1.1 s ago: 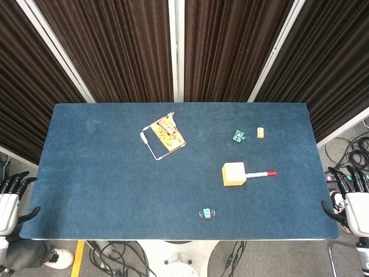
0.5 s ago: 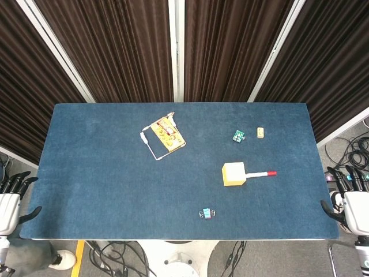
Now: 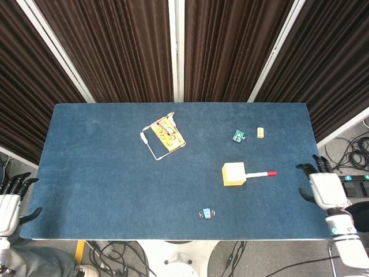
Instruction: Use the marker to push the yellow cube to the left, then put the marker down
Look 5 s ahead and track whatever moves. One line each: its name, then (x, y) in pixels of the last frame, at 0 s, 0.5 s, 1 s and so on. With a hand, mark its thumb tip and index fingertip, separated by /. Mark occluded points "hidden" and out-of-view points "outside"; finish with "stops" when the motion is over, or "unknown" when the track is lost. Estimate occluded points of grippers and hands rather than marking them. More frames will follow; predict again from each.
yellow cube: (234, 174) (234, 174) (234, 174) (234, 174) (234, 174) (234, 174) (233, 174) (224, 175) (202, 179) (184, 185) (176, 188)
white marker with red cap: (261, 174) (261, 174) (261, 174) (261, 174) (260, 174) (260, 174) (263, 173) (256, 172) (228, 173) (213, 178) (208, 182)
right robot hand: (300, 189)/(296, 167) (274, 182)/(268, 165) (265, 179)/(261, 168) (261, 176)/(257, 169) (260, 176)/(256, 169) (261, 176)/(257, 169) (265, 175)/(262, 168) (259, 175)/(256, 166) (232, 176)/(227, 167) (216, 180)/(210, 171) (211, 184)/(205, 175)

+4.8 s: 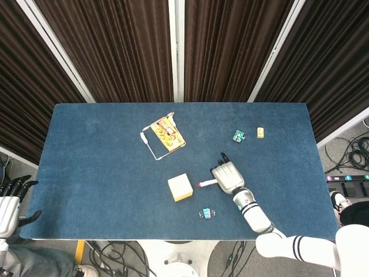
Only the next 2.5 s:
yellow cube: (180, 188) (170, 190) (152, 192) (147, 193) stops
white marker with red cap: (215, 181) (199, 184) (179, 186) (195, 180) (231, 181) (248, 181)
right robot hand: (218, 183)/(212, 174) (201, 185)/(195, 176) (181, 187)/(174, 178) (198, 181)/(191, 173) (234, 183)/(228, 174) (259, 185)/(252, 168)

